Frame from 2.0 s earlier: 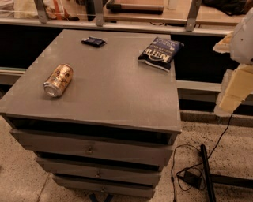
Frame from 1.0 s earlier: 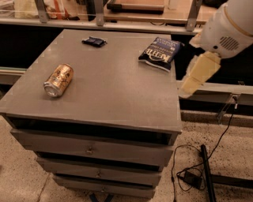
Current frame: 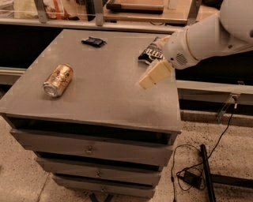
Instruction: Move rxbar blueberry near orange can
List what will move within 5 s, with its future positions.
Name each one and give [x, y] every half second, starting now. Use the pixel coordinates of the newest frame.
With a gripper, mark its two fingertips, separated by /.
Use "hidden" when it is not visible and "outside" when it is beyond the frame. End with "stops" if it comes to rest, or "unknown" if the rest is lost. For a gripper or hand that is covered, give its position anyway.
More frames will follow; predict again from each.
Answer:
robot gripper with yellow fingers: [140, 86]/[157, 43] [131, 78]/[153, 37] [123, 70]/[150, 31] [114, 60]/[143, 26] [107, 54]/[133, 26] [104, 52]/[127, 27] [103, 52]/[123, 29] [99, 54]/[117, 31] [98, 56]/[115, 35] [92, 55]/[110, 34] [88, 49]/[108, 30]

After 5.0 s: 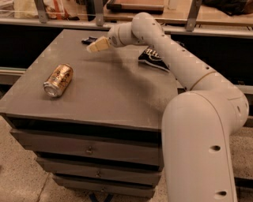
dark blue rxbar: [94, 42] [94, 42] [94, 42] [94, 42] [94, 42] [94, 42] [92, 43] [94, 40] [100, 34] [105, 33] [108, 43]
robot gripper with yellow fingers: [88, 49]/[108, 30] [87, 45]/[105, 27] [87, 44]/[104, 26] [88, 45]/[104, 27] [86, 47]/[102, 29] [87, 47]/[99, 32] [92, 45]/[94, 40] [94, 41]/[96, 37] [101, 35]/[103, 30] [107, 34]/[109, 29] [112, 45]/[113, 40]

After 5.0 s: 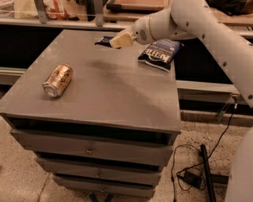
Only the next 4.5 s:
dark blue rxbar: [108, 43] [104, 60] [102, 73] [100, 84] [94, 89] [89, 87] [84, 86] [86, 82] [87, 83] [89, 83]
robot gripper with yellow fingers: [112, 45]/[113, 40] [108, 62]/[110, 56] [106, 75]/[108, 69] [104, 85]/[106, 79] [100, 90]/[102, 83] [94, 88]/[95, 80] [88, 86]/[89, 78] [90, 81]/[93, 70] [96, 74]/[106, 52] [102, 68]/[118, 35]

